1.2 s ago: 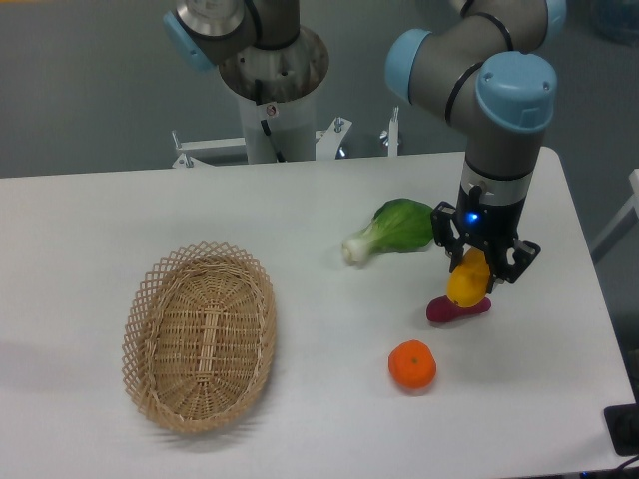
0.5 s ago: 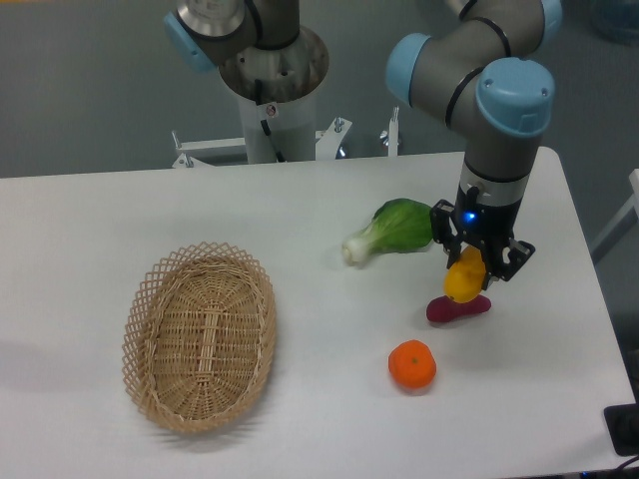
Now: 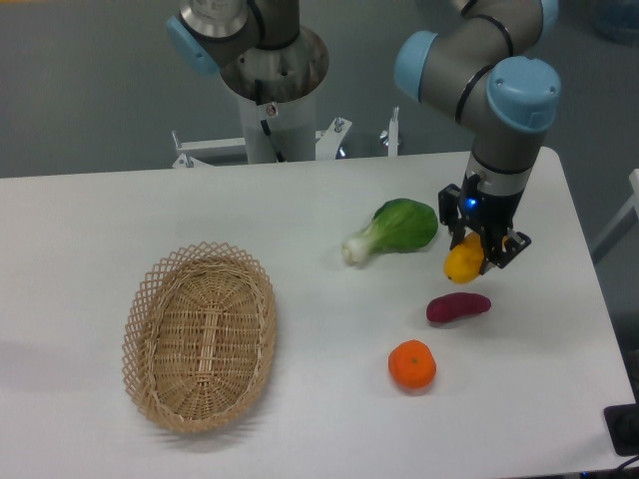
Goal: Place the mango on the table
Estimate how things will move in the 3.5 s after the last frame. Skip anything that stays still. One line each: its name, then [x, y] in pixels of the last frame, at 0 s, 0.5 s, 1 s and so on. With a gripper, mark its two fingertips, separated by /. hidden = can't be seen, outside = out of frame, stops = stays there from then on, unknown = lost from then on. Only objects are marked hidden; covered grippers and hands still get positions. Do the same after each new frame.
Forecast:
yellow mango: [471, 254] [484, 244] [478, 245] [469, 253] [465, 261] stops
gripper: [482, 269]/[457, 249] [489, 252]/[470, 231] [479, 263]/[461, 242] [470, 263]/[451, 240] [476, 272]/[446, 236] [502, 283]/[459, 251] [549, 292]/[491, 259] [571, 274]/[507, 242]

